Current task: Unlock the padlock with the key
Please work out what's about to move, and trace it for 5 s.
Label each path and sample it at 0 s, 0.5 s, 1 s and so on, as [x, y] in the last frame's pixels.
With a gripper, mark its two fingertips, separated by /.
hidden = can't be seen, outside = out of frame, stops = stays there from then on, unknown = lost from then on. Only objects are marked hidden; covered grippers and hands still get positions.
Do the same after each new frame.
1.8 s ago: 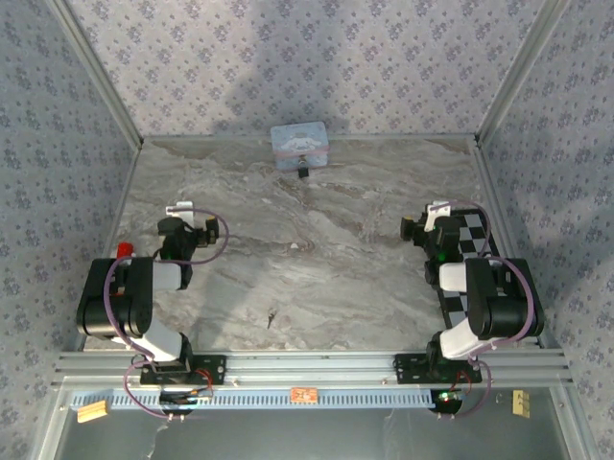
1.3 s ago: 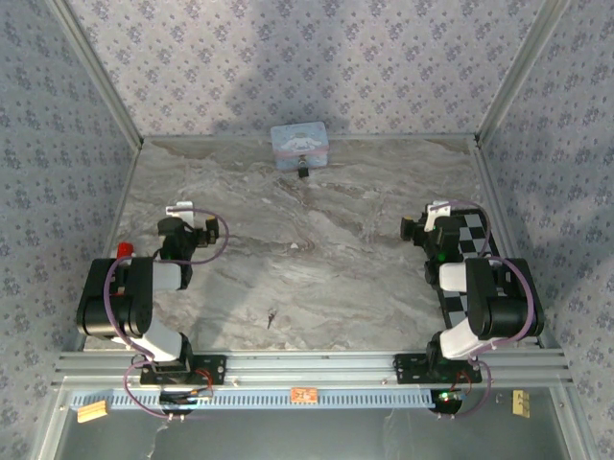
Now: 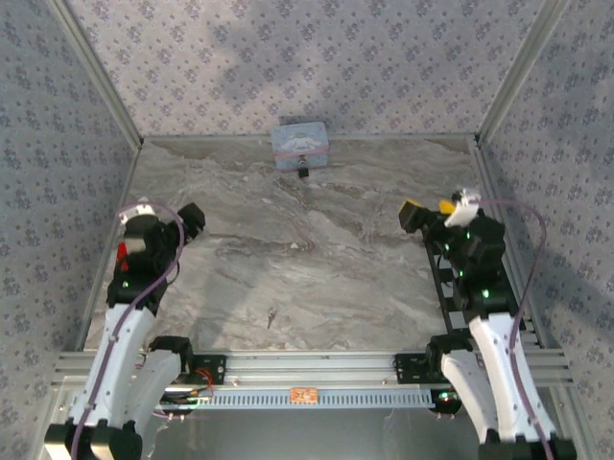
small metal key: [272, 318] [272, 318] [272, 318] [272, 318] hidden hidden hidden hidden hidden hidden [304, 254]
robot's left gripper: [164, 227]/[193, 208] [190, 250]/[217, 237] [176, 260]/[204, 246] [165, 266]/[194, 248] [164, 266]/[193, 248] [163, 266]/[193, 248] [164, 267]/[193, 248] [165, 268]/[193, 249] [167, 268]/[195, 250] [189, 264]/[216, 248] [247, 246]/[270, 241]
robot's right gripper: [407, 200]/[439, 203] [364, 240]/[395, 239] [277, 292]/[304, 266] [266, 310]/[290, 284] [270, 313]/[291, 292] [274, 311]/[292, 296] [272, 310]/[286, 301] [275, 314]/[285, 307] [281, 310]/[282, 309] [291, 289]/[292, 289] [314, 251]/[314, 251]

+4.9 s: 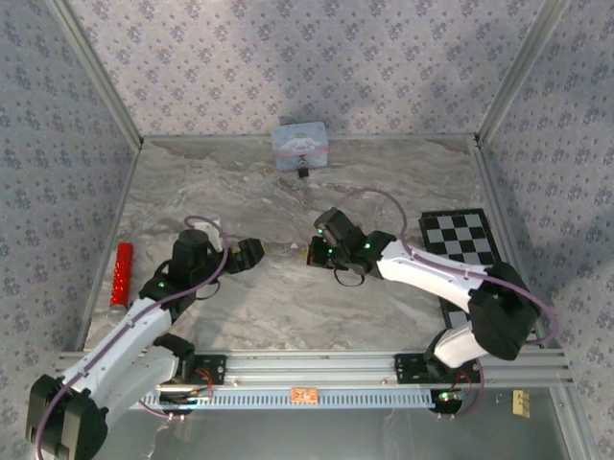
small metal key: [304, 255] [304, 252] [304, 249] [303, 248] [302, 247] [301, 247] [300, 246] [299, 246] [290, 225] [300, 241] [304, 245]
robot's left gripper: [236, 251]/[261, 244] [281, 237]/[296, 236] [291, 238]/[302, 238] [294, 238]/[301, 238] [295, 239]/[299, 239] [295, 237]/[299, 238] [297, 237]/[299, 237] [297, 237]/[297, 237] [282, 218]/[282, 219] [298, 233]/[298, 234] [304, 239]/[304, 239]
robot's right gripper: [311, 255]/[311, 255] [309, 246]/[309, 246] [310, 244]/[311, 244] [309, 242]/[309, 242] [306, 244]/[306, 244] [304, 245]/[304, 245] [304, 246]/[305, 246] [304, 245]/[305, 246] [301, 238]/[323, 237] [312, 248]/[323, 233] [308, 250]/[311, 241]

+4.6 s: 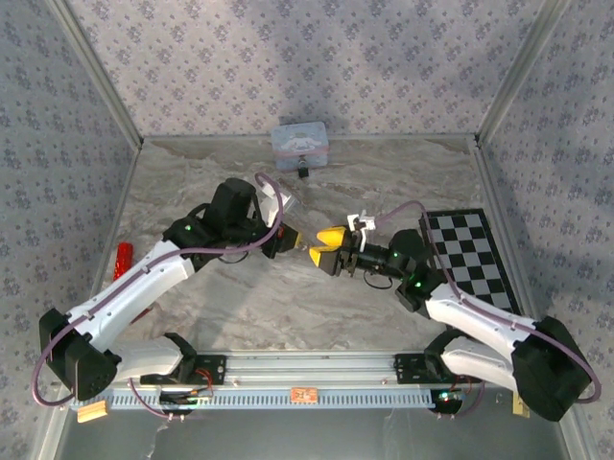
small metal key: [303, 246] [304, 245] [305, 244] [305, 243] [304, 241] [303, 241] [303, 241] [321, 233] [339, 231] [348, 238] [354, 244]
robot's left gripper: [300, 236]/[300, 236] [305, 239]/[305, 239] [304, 233]/[304, 234] [303, 232]/[304, 233] [302, 231]/[303, 232] [303, 232]/[303, 233] [302, 231]/[303, 231] [283, 221]/[294, 228] [263, 205]/[279, 203] [284, 170]/[302, 168] [290, 164]/[309, 164]
robot's right gripper: [311, 250]/[318, 236] [307, 249]/[310, 241] [304, 251]/[306, 243] [303, 248]/[304, 244] [303, 247]/[304, 242] [303, 246]/[304, 244] [305, 242]/[305, 242] [313, 237]/[314, 237] [344, 236]/[344, 236] [351, 243]/[351, 243] [356, 249]/[356, 249]

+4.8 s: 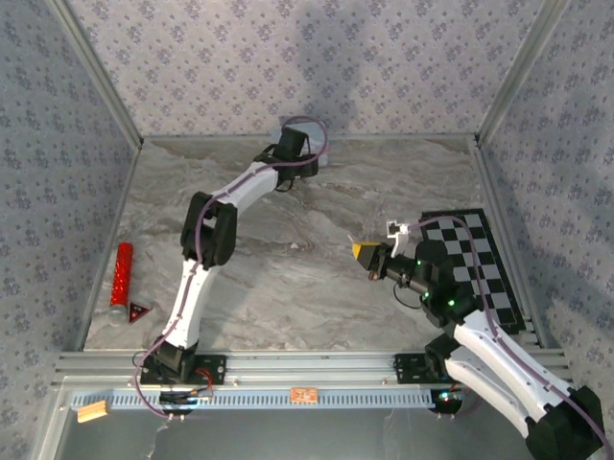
small metal key: [352, 241] [357, 249] [363, 257] [366, 259] [363, 259] [348, 258] [339, 260] stops
light blue tin box: [299, 146] [299, 145] [299, 145] [298, 147] [293, 172] [266, 210] [266, 211] [266, 212] [266, 212] [267, 209] [270, 207]
black padlock: hidden hidden [303, 170] [303, 172] [300, 196] [268, 236] [268, 236] [269, 237] [269, 237] hidden hidden
robot's left gripper: [292, 166]/[310, 165] [293, 146]/[313, 148] [273, 139]/[295, 140] [272, 146]/[292, 147] [263, 175]/[284, 176] [233, 213]/[256, 211] [254, 236]/[278, 238] [256, 249]/[275, 251] [261, 242]/[277, 243] [266, 237]/[278, 237] [272, 234]/[280, 234]
robot's right gripper: [354, 246]/[355, 246] [357, 254]/[358, 254] [365, 262]/[365, 262] [366, 264]/[366, 264] [365, 264]/[365, 264] [351, 262]/[351, 262] [337, 266]/[337, 266] stops

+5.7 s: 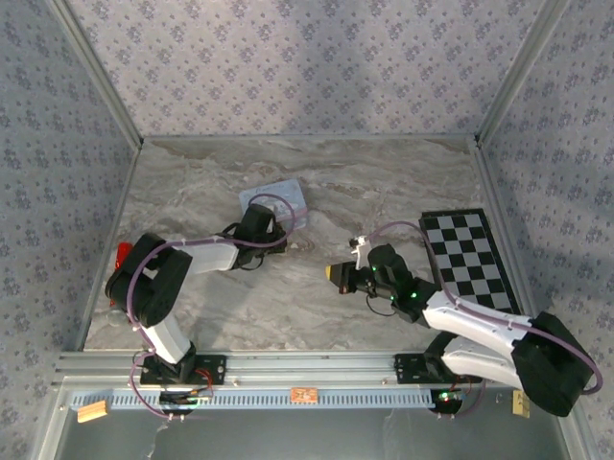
small metal key: [325, 265] [307, 260] [293, 261] [287, 257] [284, 253] [283, 250] [284, 247] [284, 244] [285, 241] stops
black padlock: hidden hidden hidden [277, 239] [277, 236] [277, 234] [277, 231] [278, 229] stops
robot's left gripper: [279, 238]/[283, 238] [279, 233]/[281, 232] [277, 241]/[280, 240] [278, 243]/[280, 241] [277, 239]/[279, 238] [277, 236]/[278, 234] [277, 233]/[278, 231] [278, 228]/[279, 226] stops
robot's right gripper: [328, 269]/[328, 269] [310, 264]/[311, 264] [296, 264]/[296, 264] [289, 257]/[289, 257] [286, 255]/[286, 255] [287, 253]/[287, 253] [287, 248]/[287, 248] [287, 245]/[287, 245] [289, 243]/[289, 243] stops

